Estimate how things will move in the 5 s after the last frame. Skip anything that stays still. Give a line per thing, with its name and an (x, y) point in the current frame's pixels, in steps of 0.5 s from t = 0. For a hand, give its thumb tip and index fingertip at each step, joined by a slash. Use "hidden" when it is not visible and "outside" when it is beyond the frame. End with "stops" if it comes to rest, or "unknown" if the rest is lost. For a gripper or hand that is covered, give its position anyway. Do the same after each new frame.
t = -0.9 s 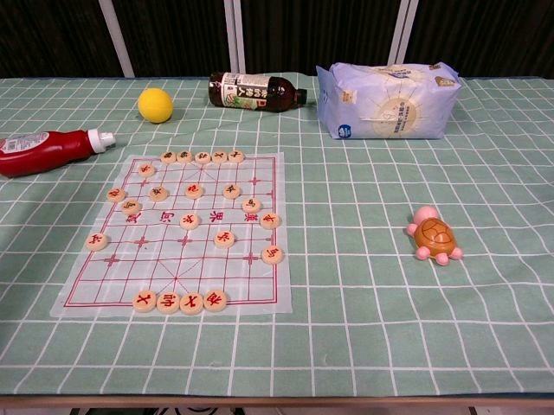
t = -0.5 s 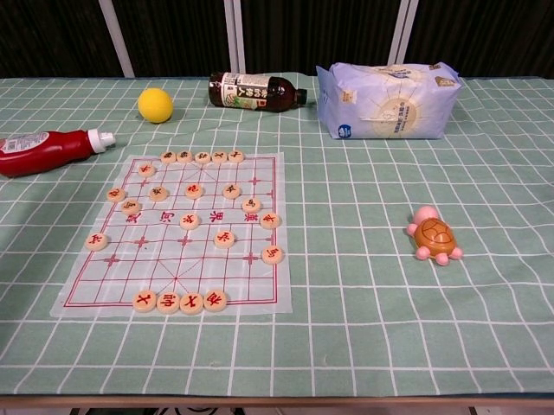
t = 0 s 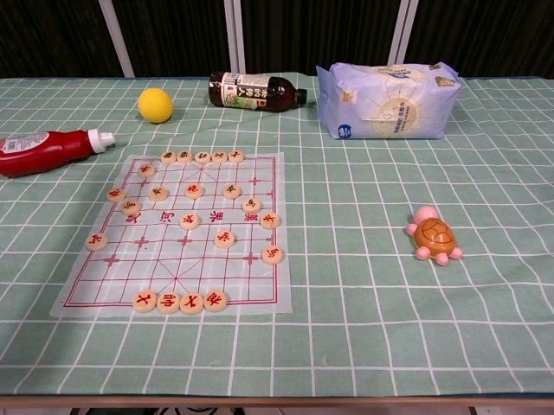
round wooden chess piece with red character: (146, 170) (146, 170) (146, 170) (146, 170) (146, 170) (146, 169) (145, 164) (148, 165) (132, 181) (118, 192) (125, 196)
five-fingered robot hand: outside (89, 141)/(97, 112) (124, 158)/(126, 136) (146, 171)/(146, 155) (148, 174)/(150, 161) (151, 175)/(154, 164) (149, 168)/(154, 159) (152, 169)/(157, 160) (134, 185)/(142, 175) (119, 197)/(128, 186) (127, 201)/(135, 191)

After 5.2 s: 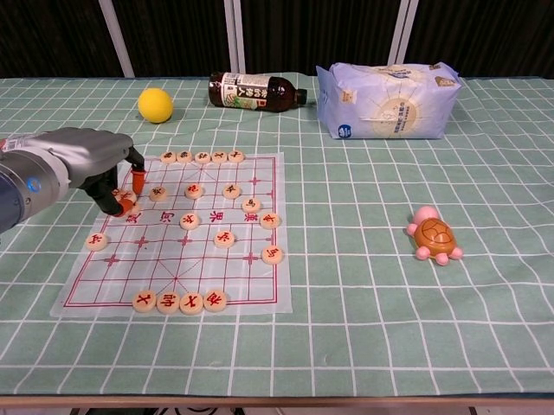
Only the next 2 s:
five-fingered robot hand: (130, 203)/(138, 193) (132, 206)/(140, 196) (134, 205)/(144, 178) (88, 186)/(106, 115) (22, 177)/(45, 61)

